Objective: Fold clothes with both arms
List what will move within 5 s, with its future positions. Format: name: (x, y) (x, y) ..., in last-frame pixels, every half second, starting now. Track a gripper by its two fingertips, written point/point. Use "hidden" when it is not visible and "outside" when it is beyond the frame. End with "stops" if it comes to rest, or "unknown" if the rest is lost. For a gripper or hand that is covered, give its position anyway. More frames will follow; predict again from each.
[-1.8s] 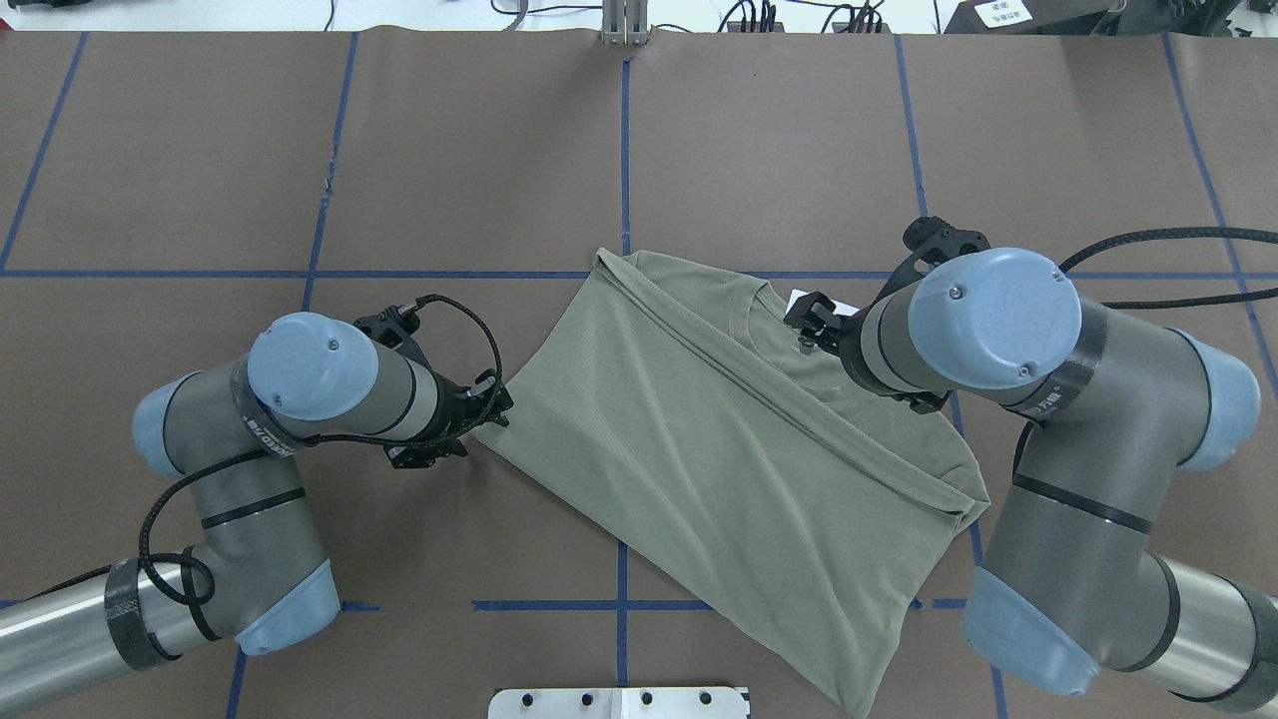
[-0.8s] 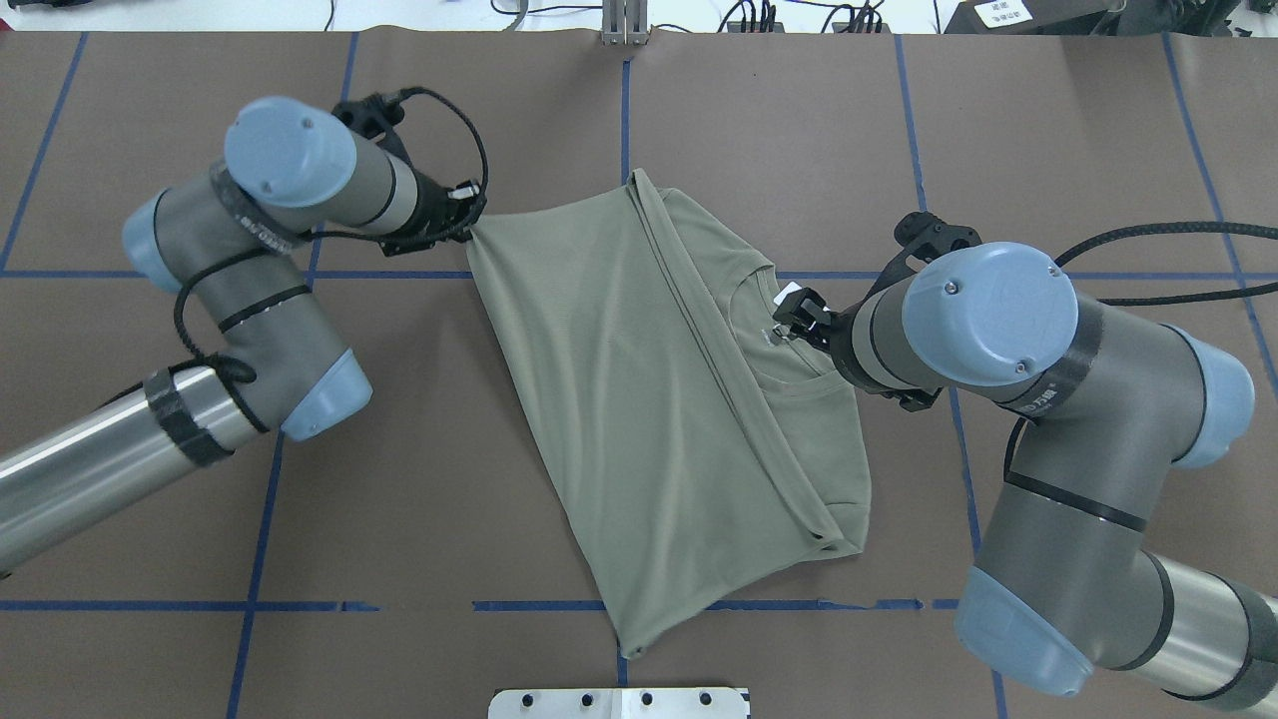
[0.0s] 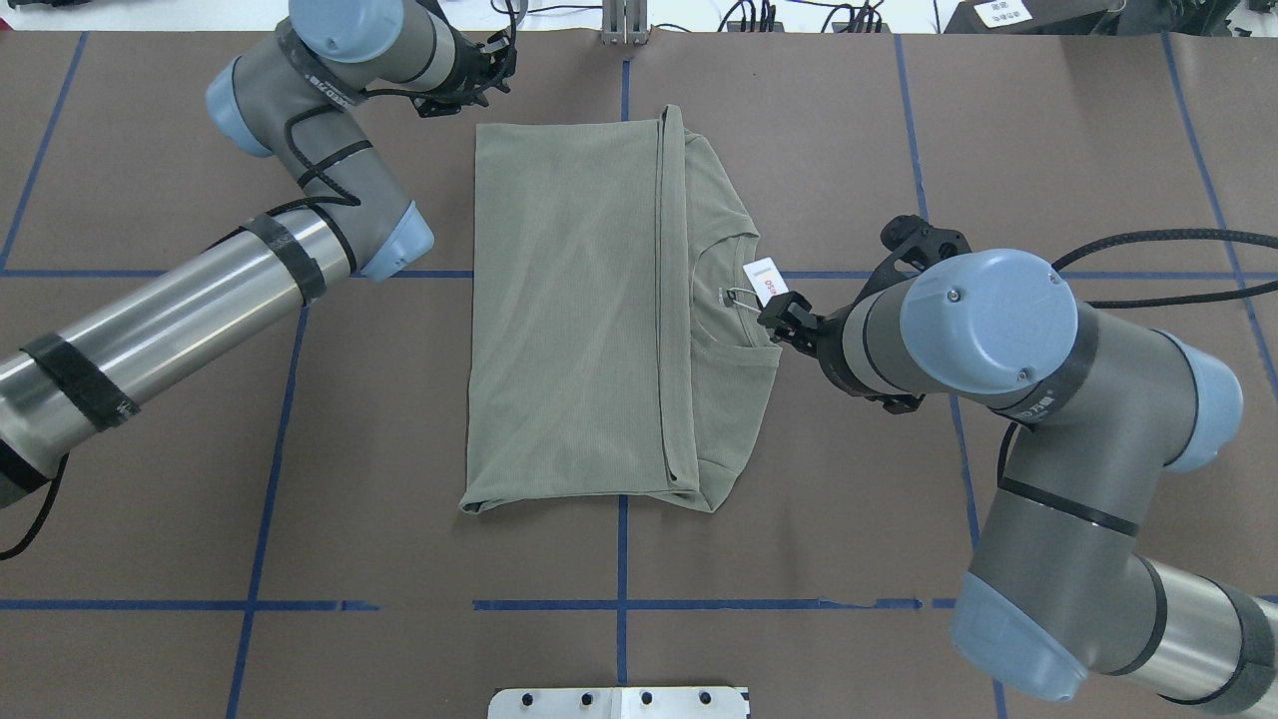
robot's left gripper: (483, 106)/(503, 92) (446, 159)/(485, 133) (440, 169)/(479, 143) (439, 171)/(478, 146) (437, 175)/(475, 150) (433, 183)/(472, 158) stops
robot's right gripper: (769, 341)/(840, 389) (698, 411)/(775, 440) (656, 456)/(737, 465) (641, 473)/(721, 469) (647, 491)/(722, 465) (649, 492)/(703, 463) (661, 491)/(696, 469) (669, 495)/(691, 480) (690, 473)/(691, 472) (743, 505)/(745, 504) (737, 518)/(782, 488)

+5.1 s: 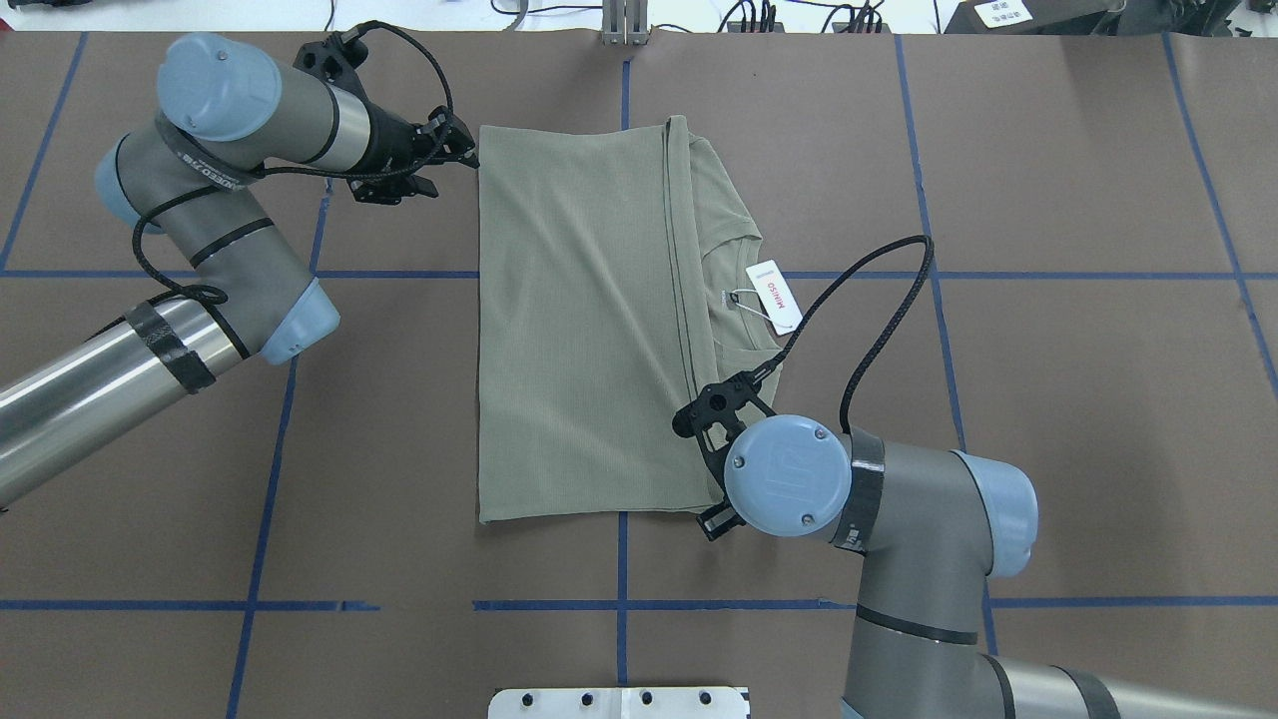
robot's right gripper: (731, 512)/(785, 476) (698, 463)/(764, 424) (704, 450)/(769, 411) (705, 453)/(770, 415) (727, 440)/(790, 401) (811, 412)/(874, 371) (731, 365)/(798, 331) (681, 343)/(747, 316) (731, 332)/(794, 302) (798, 297)/(861, 265) (718, 283)/(790, 274)

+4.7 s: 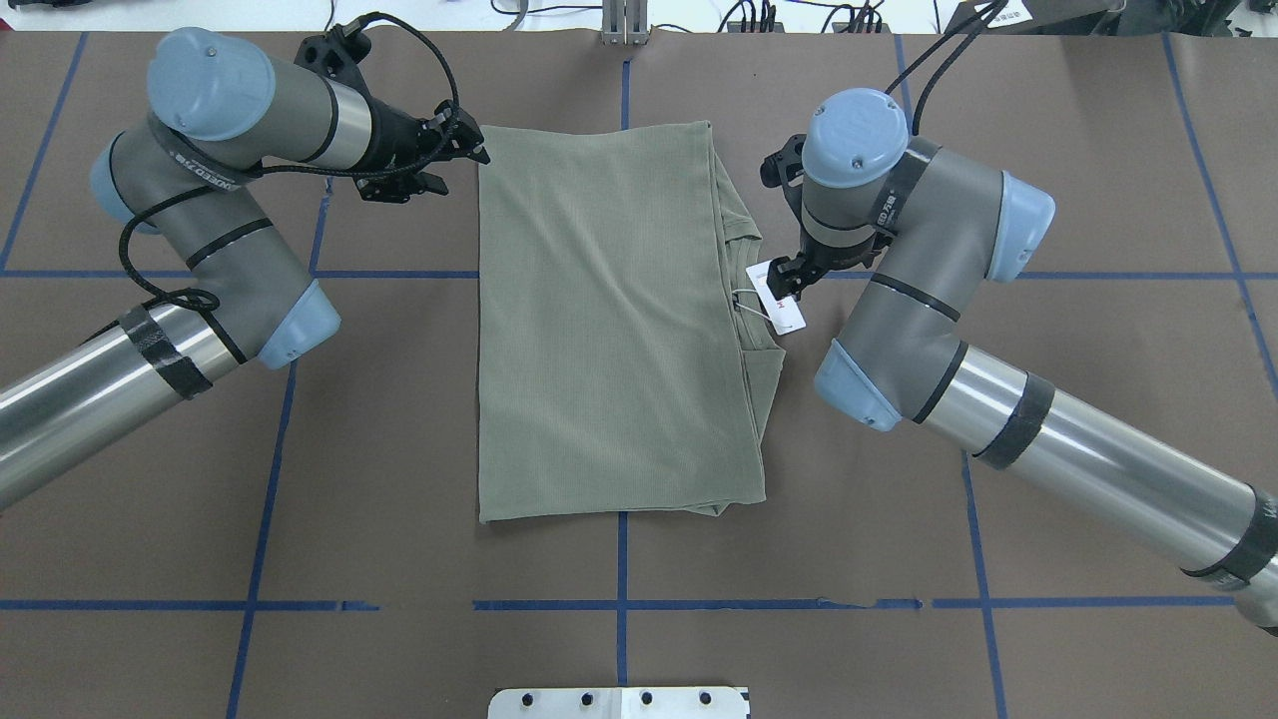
robot's left gripper: (446, 186)/(484, 158) (436, 191)/(475, 163) (431, 195)/(469, 167) (427, 198)/(466, 170) (426, 200)/(464, 172) (426, 200)/(464, 172) (426, 198)/(464, 170) (437, 212)/(473, 181) (503, 333)/(537, 296) (484, 470)/(521, 436) (484, 523)/(521, 491)
robot's right gripper: (771, 279)/(838, 253) (688, 307)/(762, 313) (680, 376)/(746, 409) (700, 424)/(758, 462) (700, 437)/(757, 474) (706, 444)/(755, 475) (725, 462)/(732, 467) (723, 459)/(728, 462) (731, 470)/(736, 473) stops

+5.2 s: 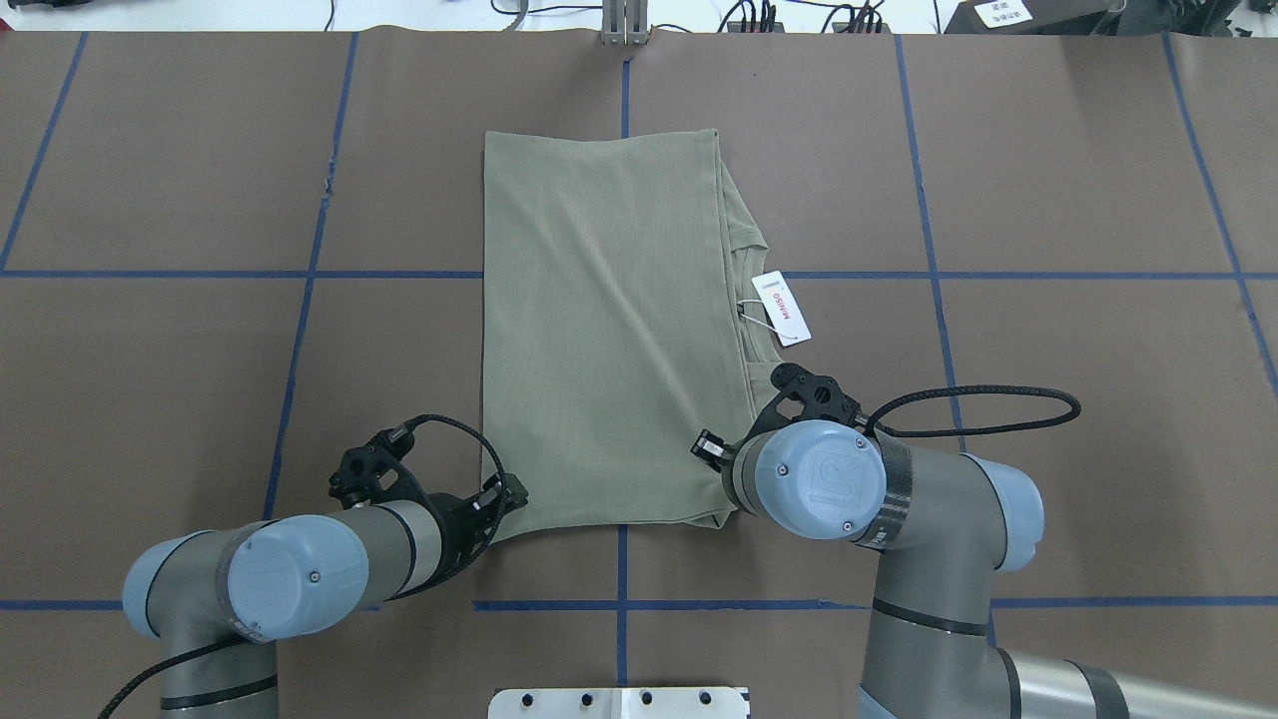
olive green shirt: (623, 332) (623, 332) (623, 332) (625, 339) (631, 368) (637, 395) (639, 327) (639, 313) (638, 308) stops
robot's left gripper: (482, 528)/(519, 496) (478, 530)/(516, 499) (479, 530)/(513, 503) (496, 516)/(500, 512) (482, 526)/(484, 524) (499, 516)/(501, 514) (521, 329)/(523, 328) (500, 255)/(501, 254) (499, 217)/(501, 216) (468, 185)/(498, 165) (450, 182)/(481, 160)
robot's right gripper: (732, 472)/(736, 475) (731, 473)/(735, 476) (730, 474)/(735, 477) (730, 474)/(734, 477) (718, 509)/(723, 513) (738, 505)/(743, 509) (754, 360)/(758, 364) (734, 271)/(738, 275) (726, 235)/(734, 243) (743, 158)/(792, 182) (750, 154)/(814, 184)

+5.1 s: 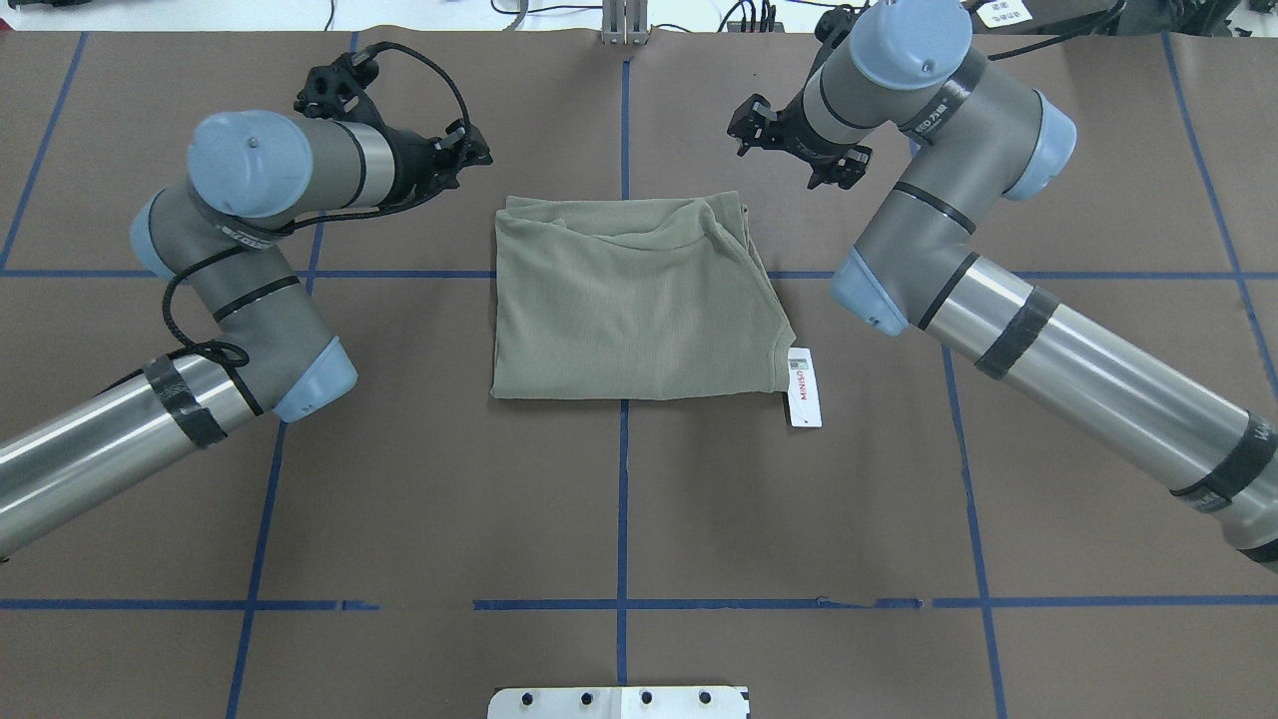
robot's left gripper: (433, 187)/(465, 168) (281, 184)/(318, 180) (9, 117)/(56, 131) outside outside outside outside outside outside outside outside
robot's right gripper: (767, 160)/(831, 190) (936, 160)/(1005, 179) (1175, 172)/(1250, 168) outside outside outside outside outside outside outside outside

